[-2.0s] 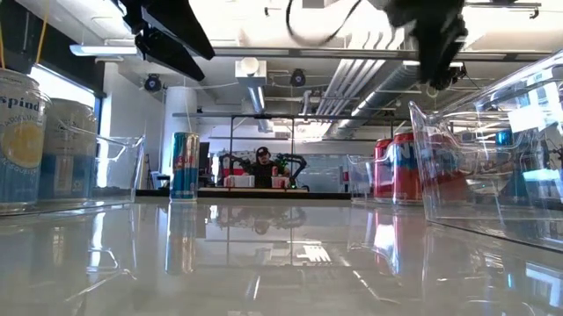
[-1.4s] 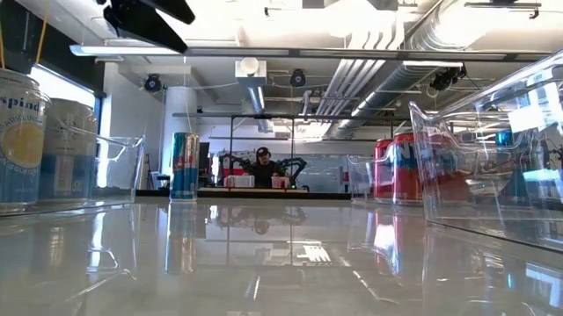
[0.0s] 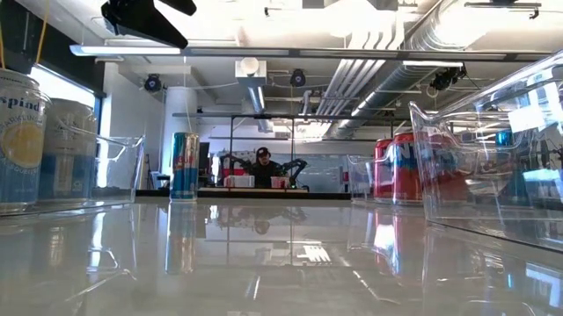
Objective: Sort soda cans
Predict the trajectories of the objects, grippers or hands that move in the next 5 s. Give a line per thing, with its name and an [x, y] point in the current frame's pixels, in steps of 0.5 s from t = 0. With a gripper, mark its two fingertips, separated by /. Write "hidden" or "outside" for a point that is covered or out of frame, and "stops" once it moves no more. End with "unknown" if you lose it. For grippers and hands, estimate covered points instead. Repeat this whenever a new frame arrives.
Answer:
blue and silver Red Bull can: [513, 168] [513, 168] [513, 168] [513, 168] [513, 168] [513, 168] [513, 168] [513, 168] [510, 168] [486, 112] [483, 49]
robot's left gripper: [189, 44]/[197, 13] [189, 44]/[197, 13] [189, 44]/[197, 13] [189, 44]/[196, 13] [189, 44]/[197, 13] [191, 48]/[197, 19] [197, 54]/[205, 29] stops
robot's right gripper: outside outside outside outside outside [469, 98]/[482, 97] [509, 125]/[521, 118] [518, 147]/[531, 140] [509, 147]/[519, 143] [499, 103]/[516, 105] [499, 14]/[511, 35]

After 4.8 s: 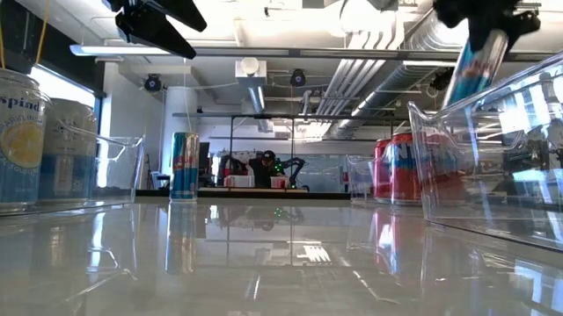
blue and silver Red Bull can: [184, 167] [184, 167] [184, 167] [184, 167] [184, 167] [184, 167] [184, 167] [184, 167] [184, 167] [196, 160] [283, 102]
blue and silver Red Bull can: [472, 79] [494, 19] hidden hidden hidden hidden hidden hidden hidden hidden hidden
robot's left gripper: [197, 55]/[207, 30] [197, 56]/[207, 30] [197, 56]/[207, 30] [197, 56]/[207, 30] [197, 55]/[207, 29] [204, 38]/[208, 7] [216, 49]/[224, 26] [175, 129]/[192, 128] [184, 157]/[200, 157] [191, 148]/[200, 146] [270, 94]/[280, 77]
robot's right gripper: [480, 51]/[496, 63] outside outside outside outside outside outside/[307, 7] outside/[272, 11] outside/[277, 23] outside outside

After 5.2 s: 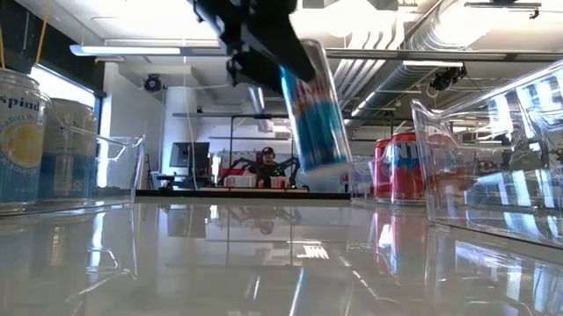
blue and silver Red Bull can: [315, 108] [326, 146] [331, 145] [333, 145] [333, 145] [347, 13] [560, 18] hidden hidden hidden hidden
clear plastic bin: [498, 162] [498, 162] [498, 162] [498, 162] [498, 162] [498, 162] [498, 162] [498, 162] [508, 163] [518, 163] [518, 163]
robot's left gripper: [300, 98]/[311, 81] [314, 127]/[326, 116] [318, 125]/[331, 100] [254, 90]/[258, 77] [228, 114]/[237, 110] [223, 105]/[234, 104] [221, 94]/[232, 94] stops
robot's right gripper: outside outside outside [320, 50]/[333, 82] [312, 84]/[324, 107] outside outside outside outside outside outside

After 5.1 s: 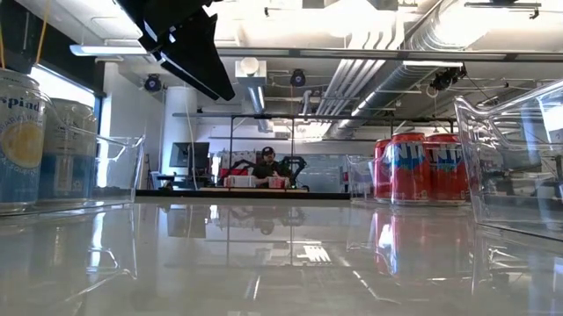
robot's left gripper: [220, 97]/[232, 98] [220, 97]/[232, 98] [226, 97]/[238, 95] [275, 75]/[290, 60] [271, 80]/[286, 66] [270, 80]/[285, 67] [267, 84]/[283, 73] [263, 90]/[279, 80] stops
robot's right gripper: outside outside outside outside outside outside outside outside outside [559, 198]/[559, 192] [523, 71]/[521, 91]

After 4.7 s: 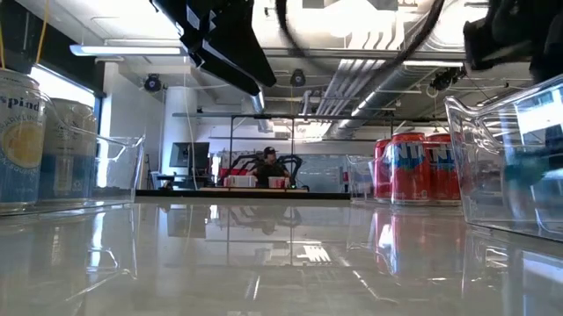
blue and silver Red Bull can: [538, 178] hidden hidden hidden [537, 7] [539, 5] [536, 7] [532, 12] [534, 17] [536, 26] [534, 41]
robot's left gripper: [259, 93]/[273, 85] [297, 61]/[309, 38] outside outside outside outside outside outside outside outside outside/[530, 25]
robot's right gripper: [556, 188]/[555, 184] outside/[536, 20] outside outside outside outside outside outside outside/[550, 26] outside outside

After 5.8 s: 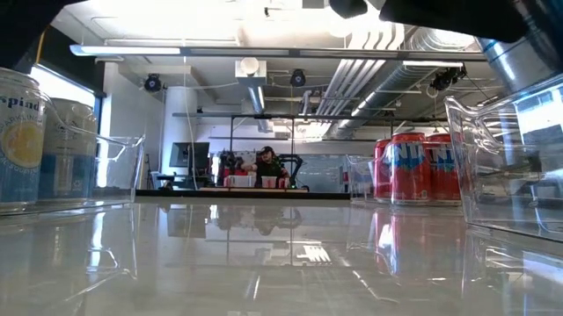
blue and silver Red Bull can: [531, 66] [523, 97] [531, 88] [540, 125] [543, 171] [544, 190] [544, 190] [540, 157] [504, 112] [446, 71] [389, 31]
robot's left gripper: [550, 9]/[514, 34] [540, 19]/[515, 33] [536, 22]/[525, 20] [532, 23]/[526, 18] [510, 15]/[497, 5] [442, 4]/outside outside outside [364, 26]/[361, 31] outside [361, 22]/[370, 45]
robot's right gripper: outside outside/[560, 96] outside/[554, 107] outside/[556, 107] outside outside outside outside outside outside/[491, 14] [412, 16]/[412, 46]

